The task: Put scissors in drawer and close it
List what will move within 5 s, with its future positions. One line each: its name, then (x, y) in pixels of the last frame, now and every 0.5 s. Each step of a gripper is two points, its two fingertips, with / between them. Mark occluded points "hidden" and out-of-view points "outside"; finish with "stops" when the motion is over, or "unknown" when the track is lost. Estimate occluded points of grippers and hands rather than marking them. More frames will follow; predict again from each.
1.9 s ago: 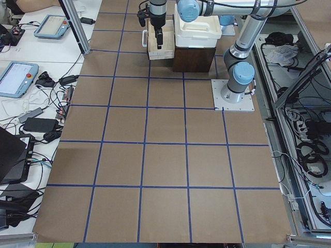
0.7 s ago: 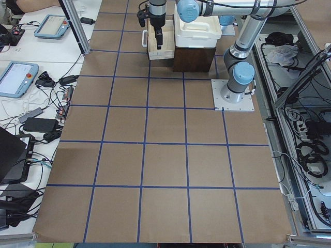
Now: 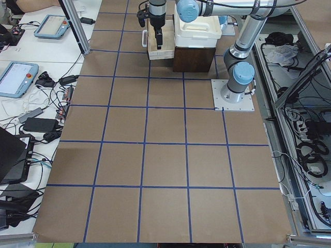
robot's right gripper: outside outside outside (143, 2)/(150, 2) (144, 4)/(151, 4) (144, 7)/(151, 6) (143, 5)/(149, 5) (142, 6)/(149, 6) (143, 7)/(149, 7) (144, 7)/(147, 7) (142, 3)/(146, 3)

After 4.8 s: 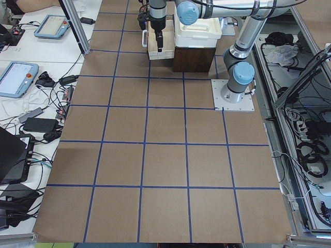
orange-handled scissors: hidden hidden hidden hidden hidden (157, 34) (158, 36) (159, 39) (160, 42) stops
robot's right gripper: (143, 6)/(146, 6) (143, 0)/(147, 0) (145, 0)/(149, 0) (149, 11)/(153, 11) (153, 22)/(157, 23) (155, 30)/(160, 30) (157, 33)/(161, 34) (158, 36)/(162, 36) (159, 40)/(163, 40) stops

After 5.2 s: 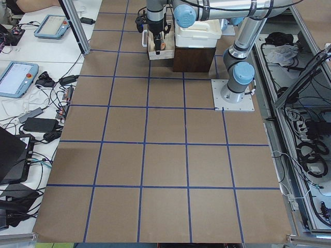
robot's left gripper: (158, 55)/(156, 44) (157, 55)/(156, 45) (153, 57)/(152, 46) (144, 52)/(144, 41) (134, 43)/(134, 34) (130, 45)/(130, 36) (133, 48)/(131, 39) (139, 49)/(137, 41) (143, 49)/(140, 42) (145, 50)/(143, 42) (148, 49)/(145, 42)
robot's right gripper: (157, 39)/(164, 39) (149, 27)/(156, 28) (145, 7)/(152, 6) outside outside outside outside outside outside stops

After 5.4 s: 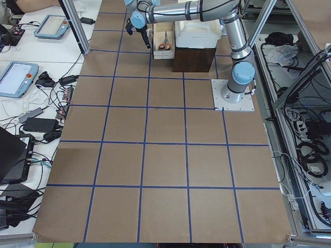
wooden drawer with white handle: (165, 40) (169, 39) (173, 39) (176, 39) (179, 39) (182, 39) (184, 39) stops
robot's left gripper: (149, 49)/(147, 42) (153, 47)/(151, 40) (157, 47)/(155, 41) (161, 47)/(158, 41) (164, 48)/(161, 41) (167, 49)/(165, 43) (170, 49)/(167, 44) (172, 49)/(169, 43) (165, 49)/(162, 43) (147, 47)/(144, 38) (136, 49)/(135, 39)

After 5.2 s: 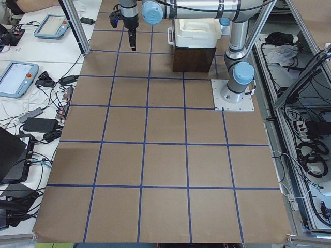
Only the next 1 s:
robot's left gripper: (134, 51)/(135, 40) (138, 50)/(140, 39) (141, 48)/(141, 38)

